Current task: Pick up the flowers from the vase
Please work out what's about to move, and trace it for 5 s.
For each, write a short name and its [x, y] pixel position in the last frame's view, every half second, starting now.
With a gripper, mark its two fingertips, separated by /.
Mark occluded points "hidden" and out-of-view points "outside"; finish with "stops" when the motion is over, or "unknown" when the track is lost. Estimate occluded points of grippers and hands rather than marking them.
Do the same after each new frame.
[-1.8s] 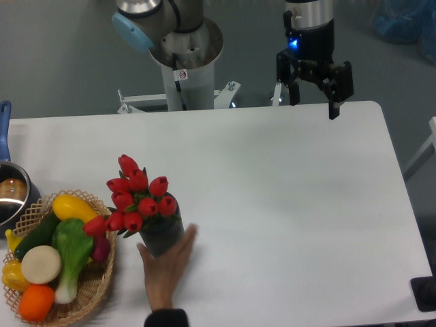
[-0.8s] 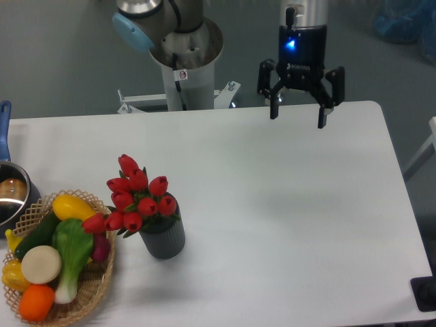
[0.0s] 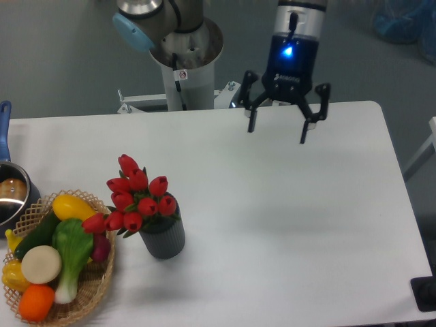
gripper: [305, 139]/[257, 130] [244, 171]/[201, 151] [227, 184]/[191, 160] [193, 193]/[163, 165] [180, 200]/[152, 169] [179, 205]/[151, 173] [176, 213]/[149, 181] [169, 217]/[143, 185] [161, 217]/[136, 184] [160, 219]/[136, 186] [159, 222]/[134, 189]

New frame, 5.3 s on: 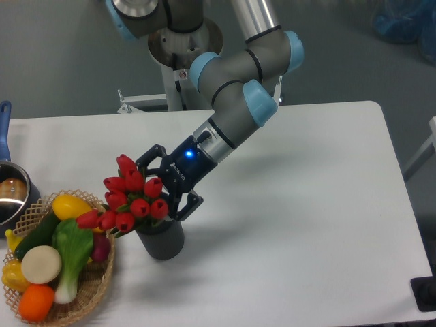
red tulip bouquet: [134, 203] [132, 204] [134, 207] [137, 202] [143, 184] [150, 162] [157, 146] [171, 140] [174, 130] [188, 119] [230, 122]
dark gray ribbed vase: [159, 229] [159, 229] [160, 229] [160, 229] [167, 224] [183, 216] [182, 215] [178, 215] [172, 217] [168, 217] [168, 217]
gripper: [155, 223]/[131, 189] [149, 221]/[133, 197] [146, 217]/[137, 204] [148, 214]/[142, 205] [150, 201]/[143, 192] [156, 181]/[148, 171] [160, 168]/[151, 158] [173, 164]/[163, 154] [178, 153]/[167, 143] [169, 140]/[159, 131] [231, 145]/[220, 138]

